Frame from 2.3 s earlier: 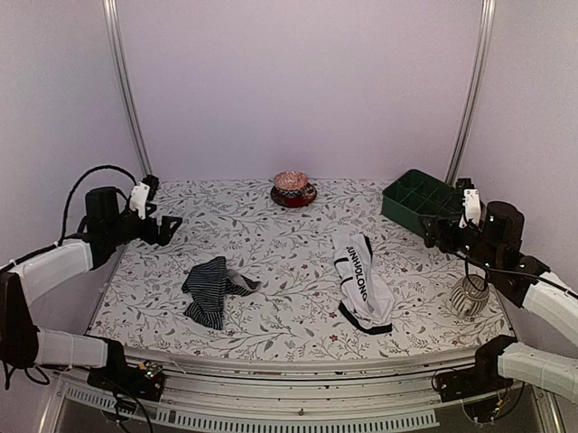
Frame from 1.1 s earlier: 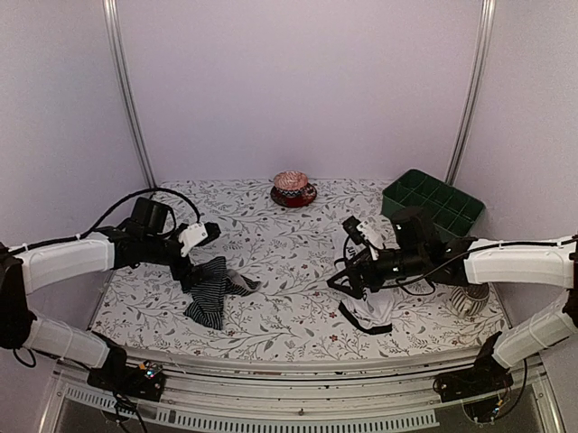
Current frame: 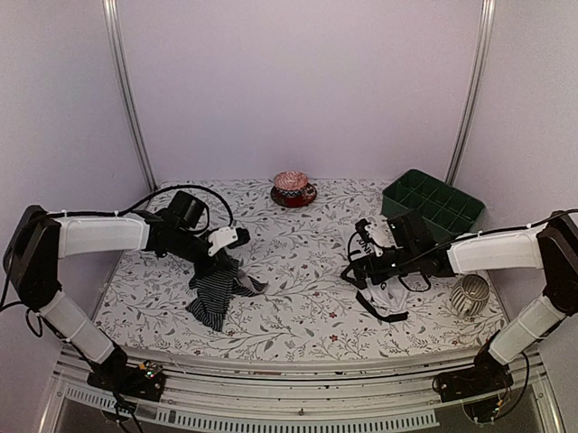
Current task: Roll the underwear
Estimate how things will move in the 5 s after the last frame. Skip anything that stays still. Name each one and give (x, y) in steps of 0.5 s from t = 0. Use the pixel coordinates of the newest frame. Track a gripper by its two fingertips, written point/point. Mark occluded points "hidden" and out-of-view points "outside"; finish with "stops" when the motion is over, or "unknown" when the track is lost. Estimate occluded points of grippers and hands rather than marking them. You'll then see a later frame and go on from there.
dark striped underwear: (219, 290) (219, 289) (219, 289) (219, 289) (219, 289) (218, 272) (237, 265) (251, 276) (257, 293) (263, 303) (269, 305)
robot's left gripper: (233, 267)/(233, 267) (228, 254)/(229, 262) (198, 238)/(203, 249) (189, 224)/(197, 236) (185, 221)/(195, 234) (177, 213)/(192, 230) (175, 209)/(197, 237) (185, 207)/(201, 240) (212, 211)/(216, 254) (248, 241)/(246, 282) (277, 255)/(277, 276)
robot's right gripper: (342, 276)/(366, 265) (308, 278)/(327, 271) (268, 278)/(283, 278) (258, 283)/(269, 284) (261, 285)/(262, 285) (244, 232)/(245, 231) (249, 202)/(250, 202) (244, 220)/(244, 219) (243, 289)/(243, 289) (308, 332)/(308, 332) (330, 329)/(330, 329)

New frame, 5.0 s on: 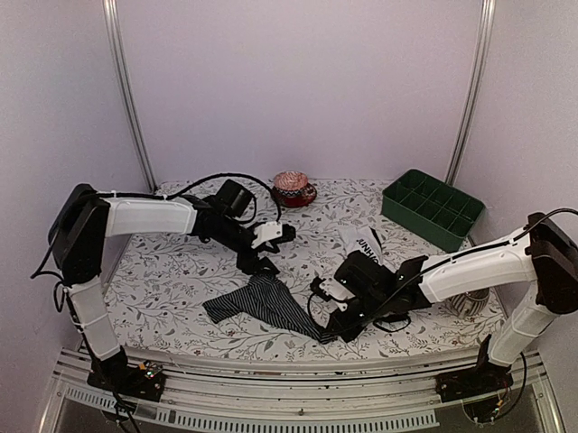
dark striped underwear: (269, 305) (270, 306) (270, 306) (271, 307) (270, 304) (271, 269) (272, 250) (272, 269) (276, 288) (279, 300) (279, 302)
robot's left gripper: (278, 252)/(278, 273) (285, 264)/(287, 282) (278, 273)/(281, 287) (284, 280)/(286, 292) (286, 290)/(286, 290) (280, 227)/(280, 227) (253, 210)/(253, 210) (250, 224)/(250, 225) (250, 254)/(250, 262) (256, 264)/(257, 285) (265, 271)/(265, 285)
robot's right gripper: (328, 330)/(328, 330) (335, 321)/(335, 321) (337, 320)/(338, 320) (339, 318)/(340, 317) (342, 317)/(342, 317) (329, 270)/(329, 270) (335, 224)/(335, 224) (328, 240)/(328, 239) (323, 261)/(323, 261) (333, 297)/(333, 297) (333, 305)/(333, 304)

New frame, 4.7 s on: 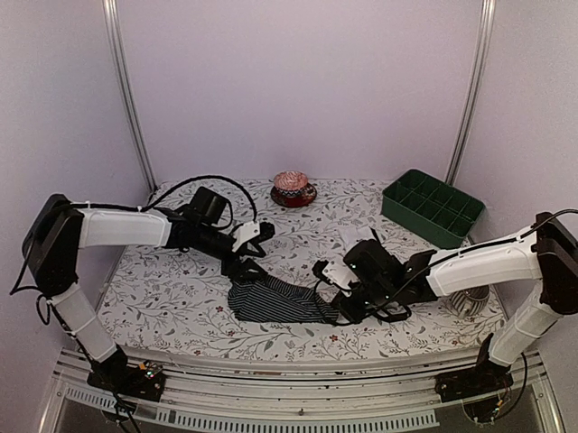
dark striped underwear: (279, 302) (279, 302) (279, 302) (279, 302) (277, 289) (269, 265) (263, 253) (241, 278) (271, 275) (289, 271) (291, 274)
robot's left gripper: (264, 256)/(266, 275) (262, 276)/(261, 289) (260, 280)/(259, 288) (258, 286)/(258, 286) (257, 255)/(257, 255) (232, 207)/(232, 207) (215, 196)/(215, 196) (164, 195)/(164, 195) (245, 216)/(245, 216) (244, 210)/(244, 210) (257, 217)/(257, 217)
robot's right gripper: (333, 303)/(333, 303) (333, 305)/(333, 305) (332, 306)/(332, 305) (332, 306)/(332, 305) (334, 299)/(334, 298) (331, 246)/(331, 245) (324, 232)/(324, 232) (316, 245)/(316, 245) (324, 235)/(325, 235) (321, 211)/(321, 211) (332, 218)/(332, 217)

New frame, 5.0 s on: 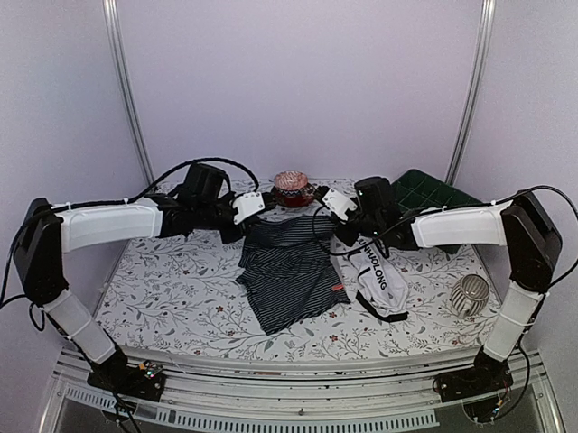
dark striped underwear: (291, 274) (294, 285) (298, 289) (298, 292) stops
robot's left gripper: (258, 221)/(258, 221) (268, 255)/(268, 255) (271, 275)/(271, 275) (268, 291)/(268, 291) (267, 307)/(267, 307) (265, 315)/(265, 315) (269, 315)/(266, 329) (269, 310)/(266, 328) (270, 311)/(267, 332) (270, 312)/(268, 335) (263, 304)/(262, 321)
robot's right gripper: (332, 217)/(332, 217) (334, 233)/(335, 233) (346, 245)/(346, 245) (343, 265)/(343, 264) (342, 283)/(342, 282) (345, 286)/(345, 285) (346, 295)/(350, 285) (345, 284)/(354, 269) (344, 299)/(347, 294) (347, 307)/(349, 303) (345, 307)/(349, 301)

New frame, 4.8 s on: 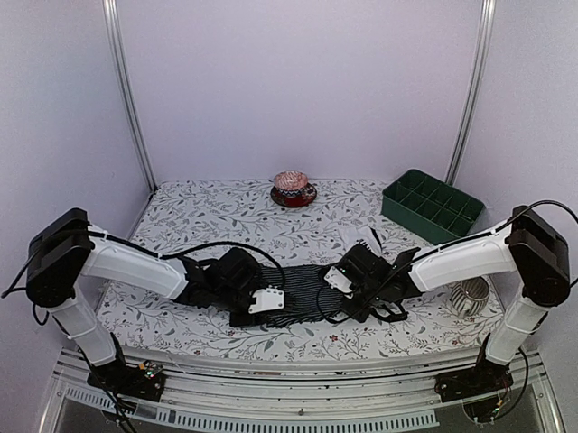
robot's left gripper: (267, 305)/(266, 322) (255, 303)/(254, 322) (251, 294)/(251, 324) (263, 291)/(264, 324) (266, 296)/(266, 330) (263, 295)/(265, 329) (259, 292)/(261, 326) (249, 285)/(252, 319) (243, 297)/(240, 329) (249, 309)/(244, 340) (253, 313)/(251, 328)
robot's right gripper: (345, 306)/(348, 303) (344, 314)/(353, 300) (342, 307)/(360, 293) (344, 327)/(361, 318) (335, 320)/(352, 313) (350, 317)/(362, 312) (348, 317)/(359, 311) (327, 333)/(346, 318) (321, 302)/(333, 293) (321, 310)/(332, 301) (319, 319)/(327, 312)

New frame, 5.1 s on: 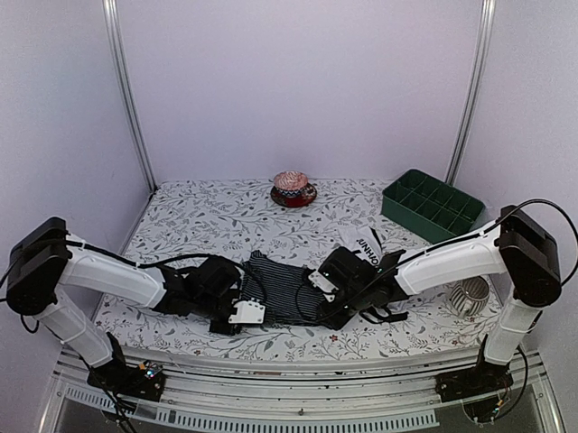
robot's left gripper: (251, 320)/(251, 322) (247, 315)/(243, 333) (259, 254)/(261, 278) (260, 259)/(265, 273) (253, 252)/(263, 272) (233, 218)/(249, 245) (224, 239)/(240, 262) (225, 238)/(241, 260) (225, 238)/(241, 260) (225, 240)/(241, 262) (225, 243)/(241, 265)
robot's right gripper: (318, 321)/(326, 314) (315, 295)/(325, 288) (320, 272)/(322, 271) (331, 283)/(332, 283) (332, 274)/(333, 274) (307, 272)/(317, 267) (244, 303)/(250, 291) (245, 314)/(249, 302) (246, 313)/(248, 306) (246, 311)/(247, 309) (247, 307)/(248, 306)

